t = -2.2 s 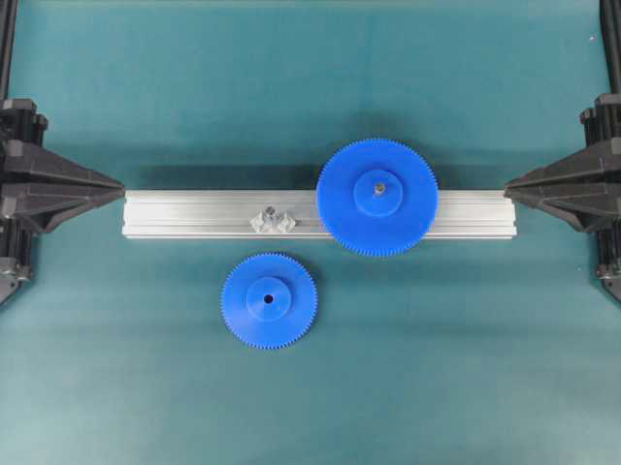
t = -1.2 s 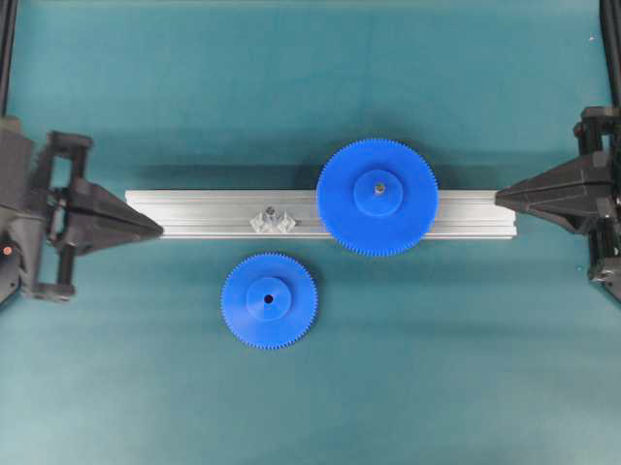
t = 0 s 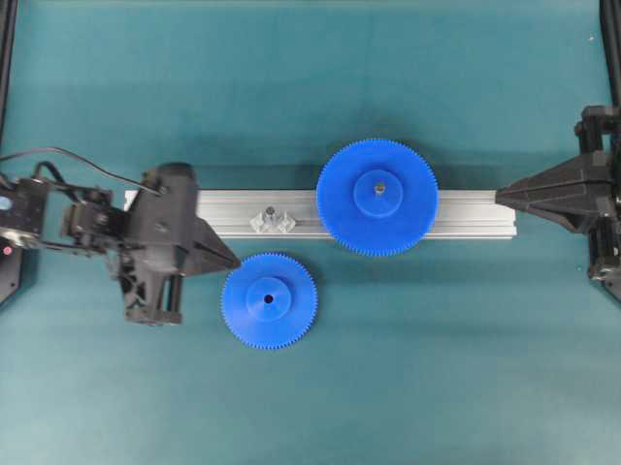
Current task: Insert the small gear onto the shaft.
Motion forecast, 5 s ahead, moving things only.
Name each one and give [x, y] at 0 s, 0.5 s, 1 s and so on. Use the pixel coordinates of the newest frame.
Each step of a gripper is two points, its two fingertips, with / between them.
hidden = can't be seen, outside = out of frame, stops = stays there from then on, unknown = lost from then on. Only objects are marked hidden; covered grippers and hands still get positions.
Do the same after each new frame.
robot's left gripper: [235, 264]/[235, 266] [258, 286]/[257, 288] [271, 293]/[271, 295] [275, 299]/[275, 302] [274, 302]/[274, 304] [272, 301]/[271, 304] [269, 301]/[269, 303] [277, 273]/[273, 332] [278, 271]/[274, 335] [278, 265]/[275, 328] [277, 270]/[274, 333]

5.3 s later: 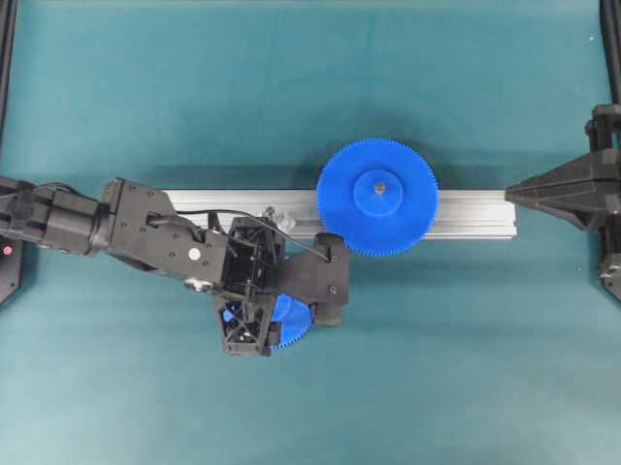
small blue gear: [269, 300] [269, 300] [269, 300] [269, 300] [269, 300] [267, 300] [274, 301] [273, 283] [268, 254] [268, 228] [269, 214]
robot's left gripper: [278, 270]/[275, 332] [280, 271]/[277, 332] [275, 270]/[272, 331] [274, 270]/[271, 331] [271, 278]/[268, 324] [273, 278]/[269, 324] [288, 278]/[284, 326] [285, 258]/[281, 308] [282, 221]/[274, 273] [281, 197]/[272, 248] [281, 181]/[272, 232]

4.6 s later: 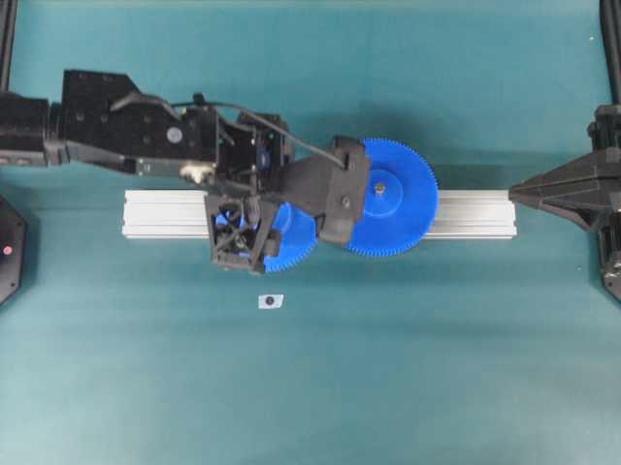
robot's left gripper: [283, 188]/[274, 240] [281, 180]/[272, 231] [283, 184]/[275, 233] [283, 180]/[274, 228] [277, 179]/[268, 227] [273, 180]/[264, 227] [273, 180]/[264, 227] [271, 174]/[261, 232] [270, 169]/[260, 230] stops

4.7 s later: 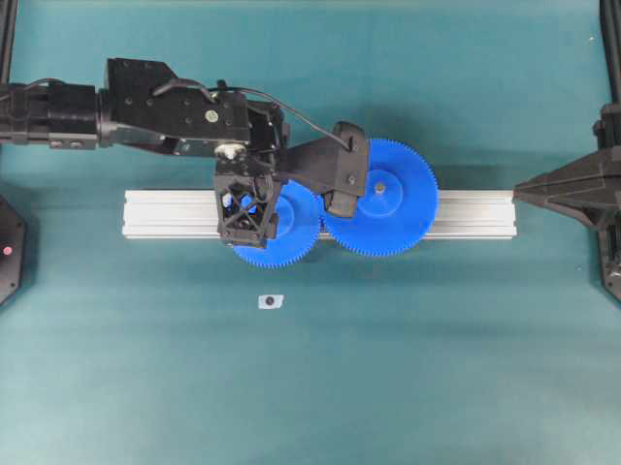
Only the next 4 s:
robot's left gripper: [270, 170]/[261, 231] [269, 164]/[262, 226] [259, 151]/[256, 218] [252, 138]/[252, 208] [255, 145]/[255, 215] [261, 151]/[263, 221] stops

